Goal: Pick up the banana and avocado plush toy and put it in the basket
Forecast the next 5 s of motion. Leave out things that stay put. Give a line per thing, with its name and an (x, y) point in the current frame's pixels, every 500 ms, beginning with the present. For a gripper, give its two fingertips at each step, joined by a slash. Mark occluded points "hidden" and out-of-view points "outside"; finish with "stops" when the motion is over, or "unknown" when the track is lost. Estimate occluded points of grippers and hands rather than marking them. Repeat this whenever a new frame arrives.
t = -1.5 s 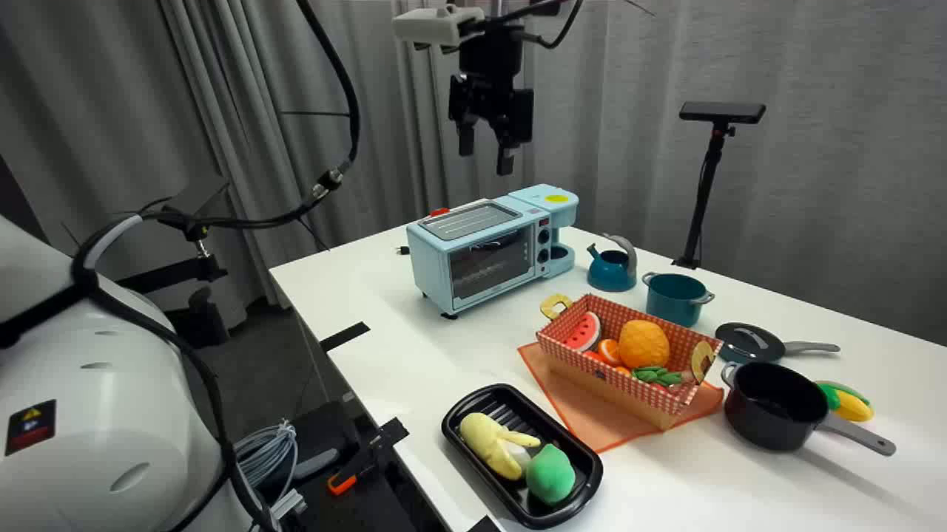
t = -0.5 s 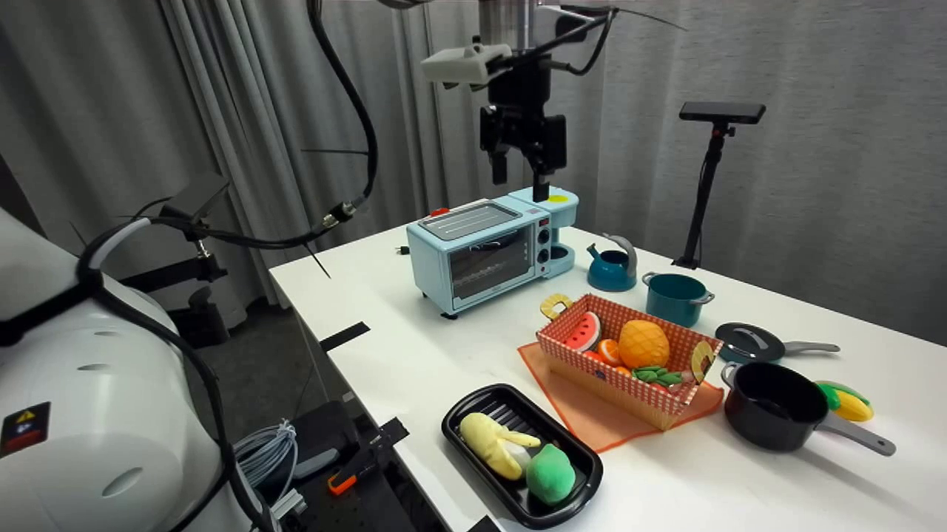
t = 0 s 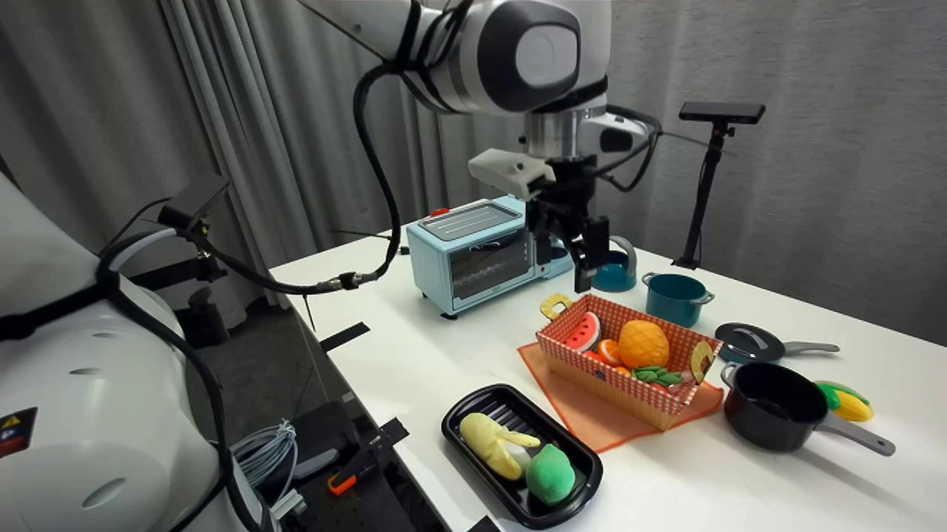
green avocado plush toy: (550, 474) (550, 474) (550, 474) (550, 474) (550, 474) (549, 471) (554, 465) (569, 405) (607, 311) (632, 273) (633, 289)
gripper: (582, 289)/(546, 264) (584, 377)/(554, 341) (560, 433)/(535, 390) (548, 458)/(525, 414) (555, 478)/(534, 433) (557, 491)/(539, 449) (557, 475)/(549, 458) (569, 413)/(564, 405) (610, 308)/(603, 303) (635, 272)/(628, 268) (654, 277)/(628, 263)

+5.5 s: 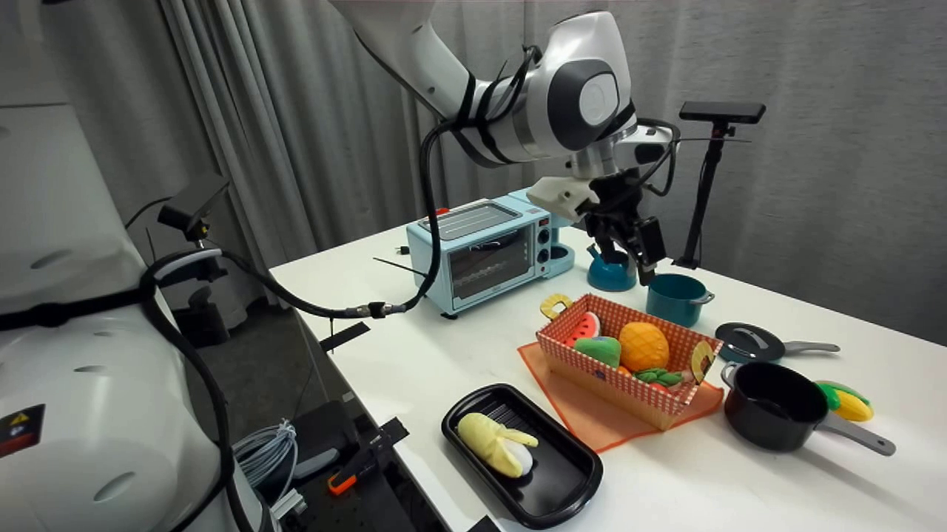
yellow banana plush toy: (496, 445) (496, 445) (496, 445) (496, 445) (496, 445) (495, 446) (494, 446) (500, 424) (522, 370) (576, 280) (616, 239)
gripper: (648, 282)/(613, 263) (612, 325)/(582, 301) (574, 381)/(552, 347) (543, 423)/(522, 387) (519, 438)/(498, 400) (511, 453)/(490, 414) (505, 462)/(489, 431) (505, 445)/(500, 436) (528, 377)/(525, 373) (588, 268)/(584, 266) (632, 218)/(625, 216)

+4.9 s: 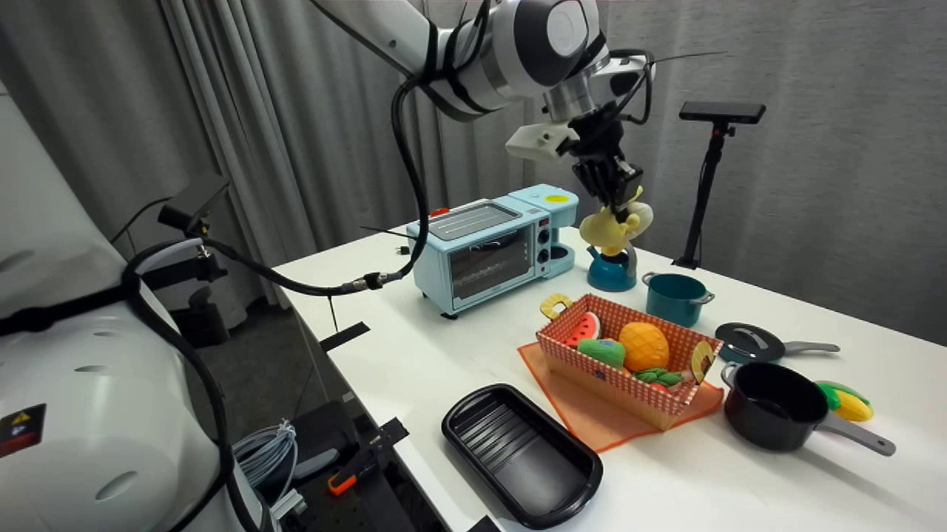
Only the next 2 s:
yellow banana plush toy: (616, 226) (617, 274) (618, 316) stops
gripper: (623, 223)/(620, 221) (650, 216)/(628, 209) (662, 209)/(626, 197) stops

